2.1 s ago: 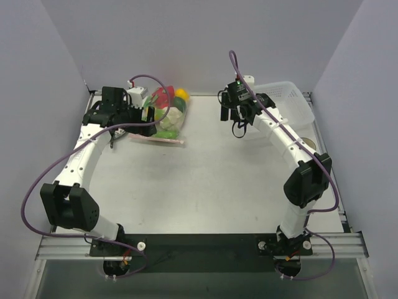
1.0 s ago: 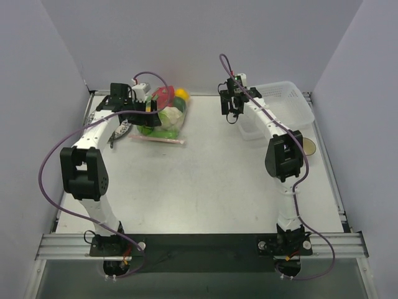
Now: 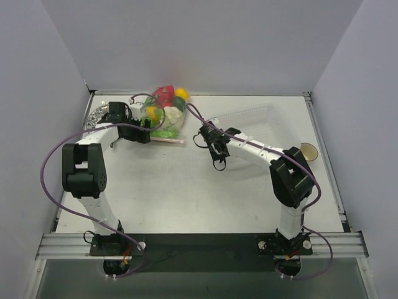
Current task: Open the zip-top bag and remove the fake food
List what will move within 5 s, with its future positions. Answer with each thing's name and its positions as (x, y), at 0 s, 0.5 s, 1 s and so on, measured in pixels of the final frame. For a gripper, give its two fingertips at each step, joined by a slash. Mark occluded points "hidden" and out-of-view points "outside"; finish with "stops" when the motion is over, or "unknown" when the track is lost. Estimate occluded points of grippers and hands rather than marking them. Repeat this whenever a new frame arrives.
clear zip-top bag of fake food: (163, 117) (163, 117) (163, 117) (163, 117) (163, 117) (162, 115) (160, 112) (156, 116) (153, 141) (151, 149) (154, 167)
white plastic basket: (254, 141) (240, 159) (238, 168) (231, 168) (233, 166) (235, 165) (235, 165) (235, 165) (230, 155) (225, 158) (225, 158)
green chili pepper: (163, 134) (163, 134) (163, 134) (163, 134) (163, 134) (163, 132) (161, 126) (155, 119) (150, 129) (151, 137) (151, 148)
white cauliflower with green leaves: (171, 118) (171, 118) (171, 118) (171, 118) (171, 118) (170, 116) (168, 112) (164, 114) (157, 140) (160, 147) (161, 168)
robot's left gripper: (133, 136)/(150, 140) (127, 133)/(144, 136) (129, 133)/(146, 136) (129, 133)/(146, 136) (146, 133)/(159, 149) (149, 125)/(157, 141) (154, 130)/(154, 130) (143, 113)/(143, 113) (138, 125)/(138, 125) (141, 137)/(141, 137) (138, 138)/(138, 138)
robot's right gripper: (219, 157)/(222, 157) (204, 192)/(210, 188) (199, 175)/(217, 168) (203, 145)/(220, 150) (212, 140)/(227, 147) (206, 142)/(221, 148) (206, 146)/(220, 151) (210, 140)/(223, 145) (196, 157)/(199, 157) (199, 173)/(214, 167) (181, 161)/(191, 149)

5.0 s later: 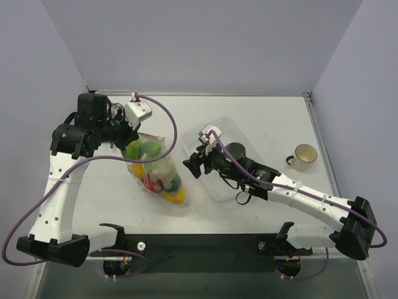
clear zip-top bag of fake food: (154, 167) (151, 169) (155, 174) (159, 169) (158, 172) (156, 171) (156, 172) (156, 173) (160, 172) (151, 164) (159, 174)
green chili pepper: (151, 148) (149, 153) (154, 157) (155, 156) (158, 157) (158, 159) (158, 160) (158, 160) (159, 157) (139, 147) (152, 158)
white cauliflower with green leaves: (162, 168) (161, 172) (166, 176) (169, 172) (168, 171) (168, 171) (169, 172) (169, 172) (171, 170) (157, 159) (171, 170)
robot's left gripper: (138, 136)/(138, 136) (137, 143)/(138, 143) (141, 146)/(141, 147) (143, 149)/(143, 149) (146, 137)/(158, 157) (171, 136)/(174, 156) (175, 143)/(175, 152) (174, 149)/(174, 152) (169, 145)/(169, 148) (137, 129)/(138, 132) (159, 147)/(160, 150)
robot's right gripper: (184, 161)/(196, 150) (168, 165)/(175, 150) (167, 161)/(173, 148) (166, 157)/(169, 150) (168, 153)/(168, 153) (168, 154)/(168, 154) (168, 156)/(168, 156) (169, 156)/(169, 156) (171, 152)/(171, 152) (174, 143)/(174, 142) (163, 151)/(165, 142)

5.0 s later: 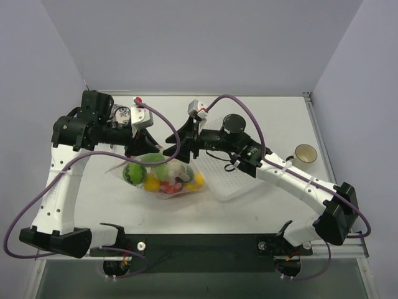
clear zip-top bag of fake food: (159, 174) (160, 175) (160, 175) (164, 174) (165, 168) (161, 160) (140, 131) (157, 153) (159, 176) stops
green chili pepper: (152, 159) (153, 161) (155, 162) (161, 159) (165, 152) (164, 145) (148, 118) (159, 151) (152, 205) (151, 210) (151, 210)
white cauliflower with green leaves: (172, 171) (171, 172) (172, 172) (176, 170) (177, 166) (173, 159) (154, 132) (167, 148) (166, 181) stops
robot's left gripper: (159, 147)/(160, 150) (162, 149)/(162, 153) (163, 149)/(163, 152) (162, 152)/(162, 155) (130, 136)/(131, 139) (115, 139)/(116, 142) (100, 107)/(102, 109) (123, 167)/(124, 169) (119, 141)/(128, 160) (158, 117)/(167, 132) (166, 118)/(172, 127)
robot's right gripper: (163, 151)/(165, 142) (159, 162)/(161, 149) (160, 154)/(160, 154) (170, 152)/(170, 152) (181, 142)/(181, 142) (178, 137)/(178, 137) (163, 113)/(163, 113) (176, 148)/(178, 146) (188, 181)/(193, 173) (185, 215)/(188, 210) (165, 213)/(167, 210)

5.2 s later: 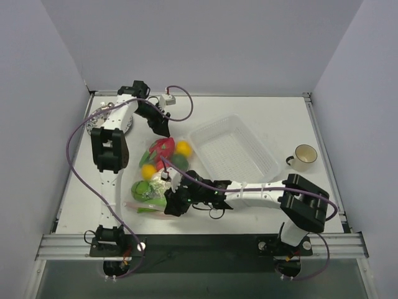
clear zip-top bag of fake food: (159, 178) (159, 183) (153, 180) (147, 183) (142, 186) (141, 187) (141, 187) (144, 186) (149, 184) (151, 182) (148, 185)
green chili pepper: (151, 210) (164, 215) (176, 200) (179, 186) (181, 189) (185, 198) (194, 207) (206, 192) (230, 150) (236, 156) (238, 172)
white cauliflower with green leaves: (165, 184) (165, 185) (162, 176) (160, 173) (158, 177) (156, 178) (155, 178) (157, 177) (162, 175) (165, 174) (160, 178)
robot's left gripper: (165, 127)/(170, 135) (145, 146)/(147, 150) (114, 164)/(115, 165) (110, 191)/(111, 191) (103, 189)/(103, 190) (104, 194)/(105, 194) (105, 196)/(105, 196) (105, 196)/(105, 196) (111, 179)/(111, 179) (115, 175)/(115, 175) (109, 184)/(109, 184)
robot's right gripper: (165, 212)/(167, 210) (171, 202)/(173, 200) (170, 175)/(173, 173) (180, 187)/(186, 181) (190, 182)/(196, 177) (172, 198)/(188, 184) (174, 201)/(190, 188) (191, 203)/(196, 198) (233, 138)/(243, 138) (215, 161)/(236, 155) (190, 179)/(209, 166)

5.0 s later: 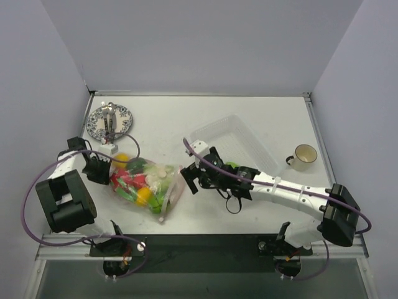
clear zip-top bag of fake food: (147, 186) (142, 192) (140, 194) (137, 195) (137, 193) (137, 190) (138, 192) stops
white cauliflower with green leaves: (160, 178) (154, 190) (155, 189) (152, 192) (153, 190) (153, 186) (151, 184) (156, 182) (176, 195) (197, 209) (207, 211)
robot's left gripper: (109, 183)/(109, 183) (110, 180)/(111, 180) (108, 185)/(109, 186) (106, 188)/(107, 188) (105, 190)/(106, 190) (105, 193)/(105, 193) (108, 192)/(108, 192) (106, 196)/(106, 196) (96, 196)/(97, 196) stops
robot's right gripper: (189, 181)/(207, 167) (179, 196)/(188, 184) (168, 213)/(172, 206) (159, 218)/(169, 202) (159, 211)/(172, 194) (157, 195)/(173, 180) (160, 192)/(164, 187) (165, 192)/(167, 190) (183, 190)/(185, 188) (198, 165)/(210, 156) (195, 213)/(207, 192)

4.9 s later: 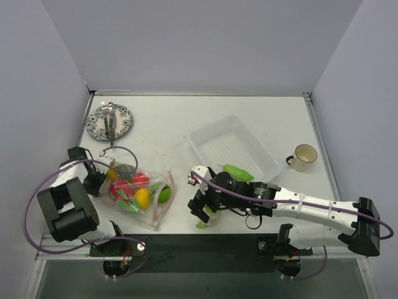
green chili pepper: (238, 173) (239, 172) (240, 172) (240, 172) (240, 172) (240, 172) (240, 172) (240, 173) (238, 177) hidden (223, 154)
white cauliflower with green leaves: (207, 211) hidden hidden hidden hidden hidden hidden (216, 202) (226, 164) (236, 138) (237, 137)
robot's right gripper: (192, 211)/(203, 190) (203, 217)/(214, 197) (209, 219)/(221, 199) (213, 220)/(228, 201) (220, 221)/(239, 204) (224, 227)/(244, 215) (227, 222)/(231, 219) (209, 198)/(213, 195) (226, 156)/(248, 147) (202, 163)/(223, 152) (183, 200)/(195, 183)

